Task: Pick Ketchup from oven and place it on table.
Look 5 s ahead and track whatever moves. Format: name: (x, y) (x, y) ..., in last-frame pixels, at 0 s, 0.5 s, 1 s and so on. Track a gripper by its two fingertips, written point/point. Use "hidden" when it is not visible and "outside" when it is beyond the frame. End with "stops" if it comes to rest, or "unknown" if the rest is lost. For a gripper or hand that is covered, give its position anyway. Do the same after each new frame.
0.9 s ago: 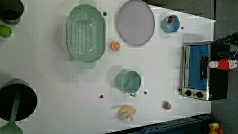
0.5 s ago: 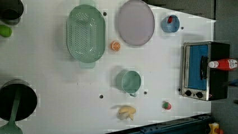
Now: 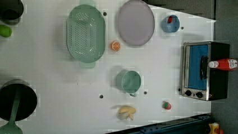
red ketchup bottle: (224, 64) (224, 64) (224, 64) (224, 64) (224, 64) (226, 64) (232, 66) (237, 68) (227, 61) (197, 62) (174, 67)
black robot gripper: outside outside outside outside (227, 57)/(227, 73) (229, 57)/(229, 72) (230, 58)/(231, 71) outside outside (188, 56)/(203, 69) (168, 61)/(180, 72)

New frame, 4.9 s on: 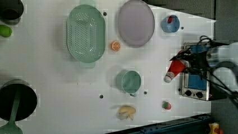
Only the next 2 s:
red ketchup bottle: (177, 66) (166, 70) (155, 74) stops
black robot gripper: (170, 60)/(182, 71) (161, 63)/(172, 74) (156, 63)/(165, 76) (181, 48)/(191, 64) outside

